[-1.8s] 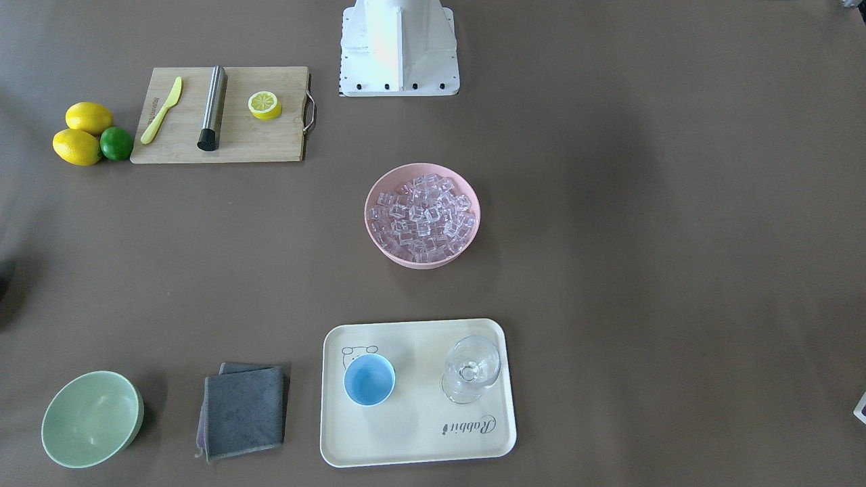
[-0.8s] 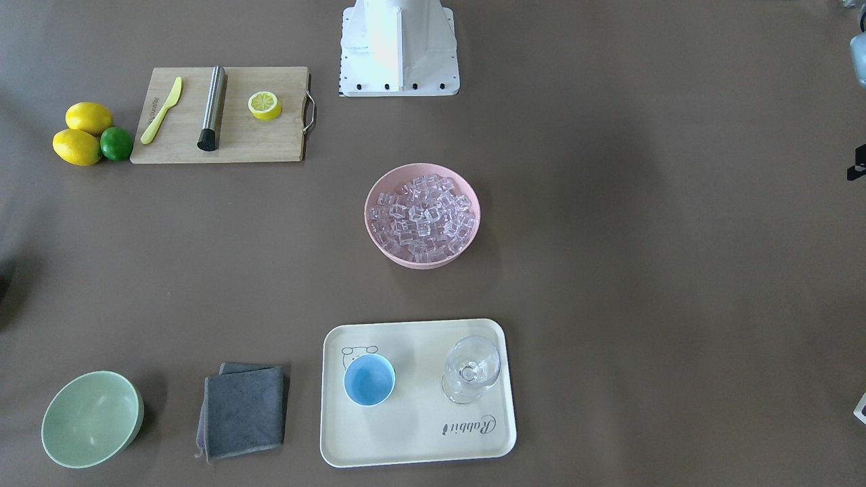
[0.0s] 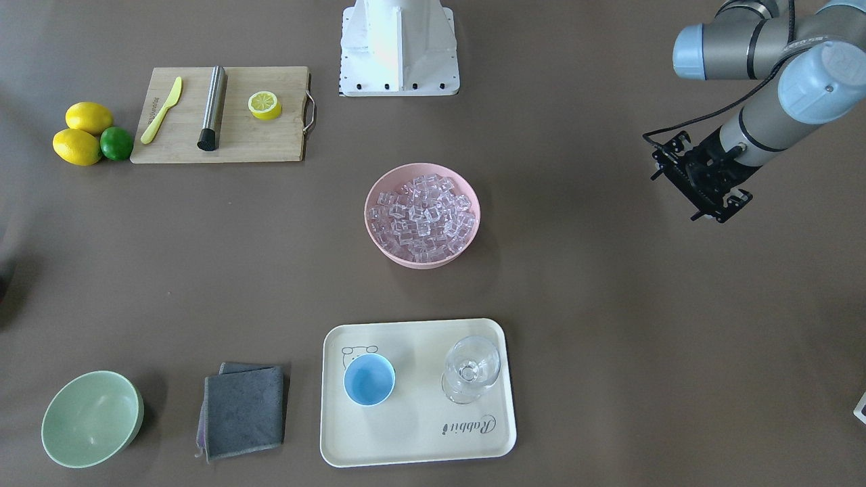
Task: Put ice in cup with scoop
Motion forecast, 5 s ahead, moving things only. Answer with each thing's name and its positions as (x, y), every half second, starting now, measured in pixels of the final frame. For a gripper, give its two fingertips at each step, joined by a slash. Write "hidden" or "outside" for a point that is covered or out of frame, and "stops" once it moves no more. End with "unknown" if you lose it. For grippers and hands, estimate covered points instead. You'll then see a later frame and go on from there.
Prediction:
right gripper: (652, 179)/(693, 219) (607, 178)/(637, 221) (562, 177)/(580, 223) (536, 173)/(551, 219) (520, 179)/(533, 223) (506, 188)/(519, 231) (499, 199)/(513, 241) (493, 204)/(505, 246) (488, 203)/(499, 245) (484, 202)/(492, 244) (479, 200)/(486, 244)

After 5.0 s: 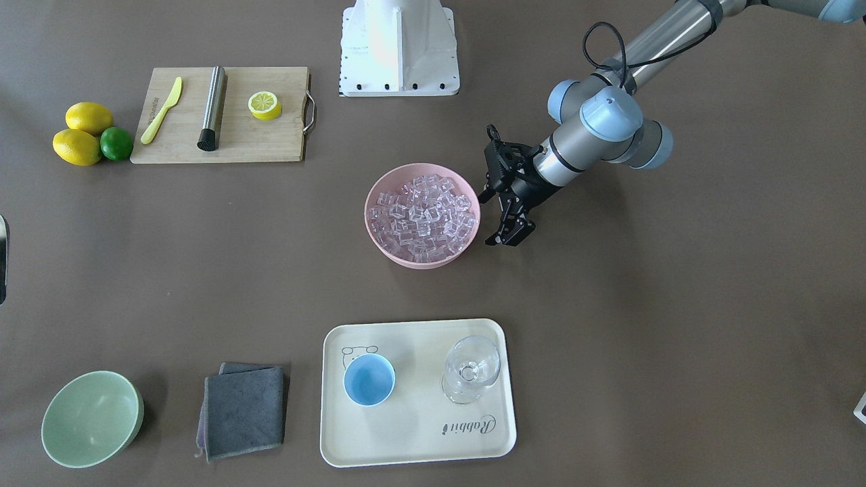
metal scoop: (1, 257) (33, 258) (69, 257) (129, 247) (190, 233) (251, 208) (285, 195) (315, 184) (324, 185) (330, 186) (333, 189)
left gripper: outside outside (7, 205)/(21, 194) (57, 202)/(70, 191) (110, 196)/(120, 184) (168, 177)/(176, 165) (206, 167)/(214, 155) (241, 157)/(249, 146) (254, 157)/(262, 146) (265, 158)/(273, 148) (274, 163)/(282, 153)

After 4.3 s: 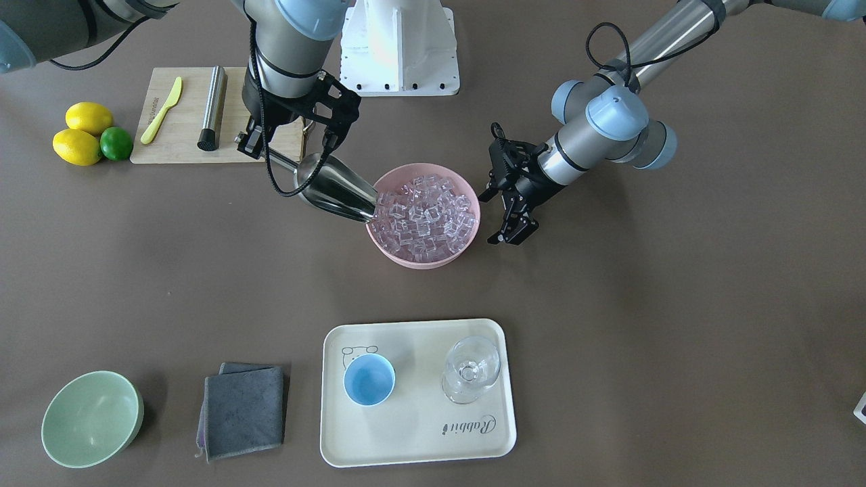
metal scoop: (329, 185) (332, 188) (336, 191) (341, 194) (351, 197) (362, 199) (374, 200) (386, 201) (392, 202) (396, 202) (399, 203)
a few clear ice cubes: (410, 221) (410, 221) (410, 221) (410, 221) (410, 221) (413, 220) (420, 219) (428, 218) (434, 217) (439, 217) (444, 216)
left gripper: (262, 157)/(271, 146) (271, 161)/(279, 151) (280, 166)/(288, 156) (289, 170)/(297, 161) (300, 174)/(308, 164) (312, 177)/(319, 168) (323, 181)/(329, 171) (334, 185)/(339, 175) (336, 190)/(341, 179) (334, 194)/(338, 183) (333, 199)/(336, 187)

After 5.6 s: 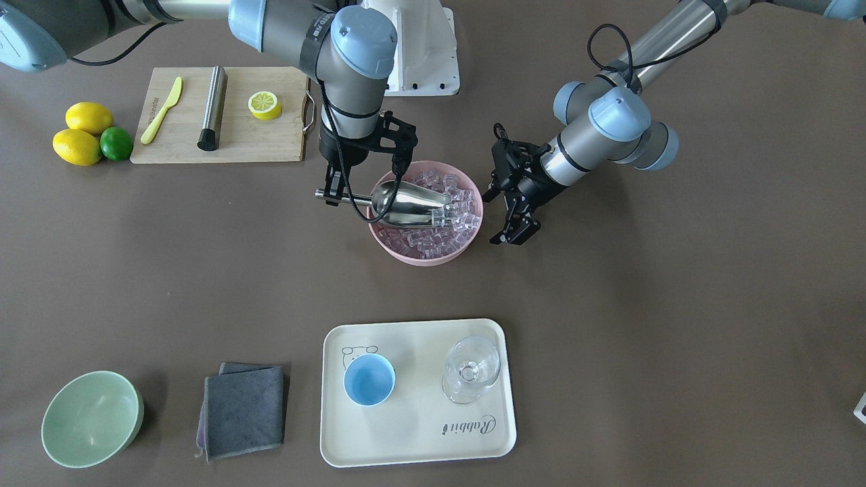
metal scoop: (405, 204) (412, 203) (412, 202) (400, 203) (388, 204) (325, 243) (282, 298) (272, 334) (279, 339) (286, 341) (294, 341)
a few clear ice cubes: (445, 214) (449, 210) (445, 209) (428, 211) (411, 212) (339, 253) (290, 305) (278, 336) (284, 338) (292, 341) (301, 344)
left gripper: (332, 204)/(334, 191) (339, 205)/(341, 192) (338, 205)/(339, 191) (322, 203)/(324, 190) (307, 202)/(308, 188) (252, 220)/(259, 208) (220, 261)/(230, 250) (215, 291)/(226, 282) (221, 297)/(232, 287) (226, 300)/(237, 290) (231, 301)/(241, 291)
right gripper: (483, 200)/(491, 242) (484, 200)/(492, 242) (485, 200)/(492, 242) (486, 199)/(492, 242) (487, 199)/(492, 242) (491, 199)/(498, 242) (505, 181)/(517, 225) (547, 163)/(565, 211) (610, 160)/(634, 210) outside outside

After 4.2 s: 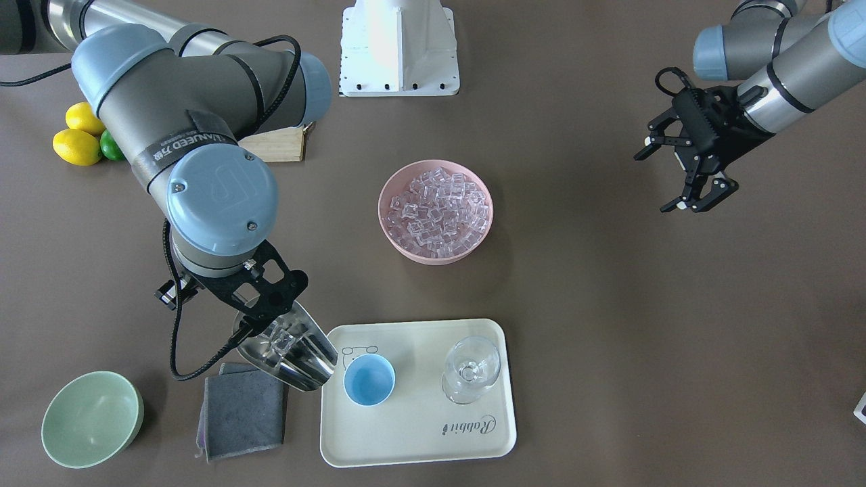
metal scoop: (281, 341) (289, 341) (297, 341) (303, 341) (304, 341) (304, 341) (248, 320) (182, 295) hidden hidden hidden
a few clear ice cubes: (287, 340) (296, 342) (305, 345) (316, 349) (333, 358) (349, 367) (360, 374) (370, 382) stops
left gripper: (223, 299)/(234, 289) (228, 300)/(238, 290) (233, 301)/(242, 291) (237, 302)/(246, 293) (240, 305)/(248, 295) (242, 307)/(250, 297) (183, 284)/(192, 274) (113, 257)/(124, 247) outside outside outside

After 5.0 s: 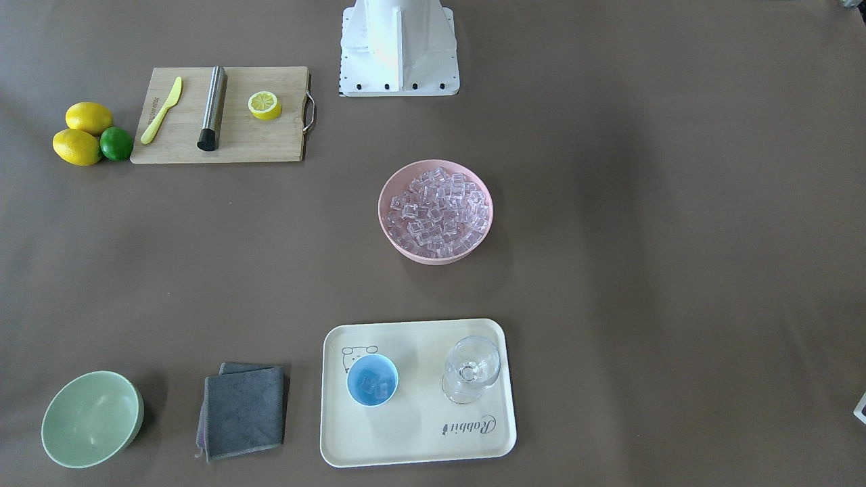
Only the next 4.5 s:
metal scoop: hidden hidden hidden (7, 269) (14, 271) (20, 274) stops
left gripper: outside outside outside (14, 205)/(30, 207) (20, 206)/(36, 208) (26, 208)/(42, 209) (20, 208)/(49, 209) (7, 208)/(57, 207) outside outside

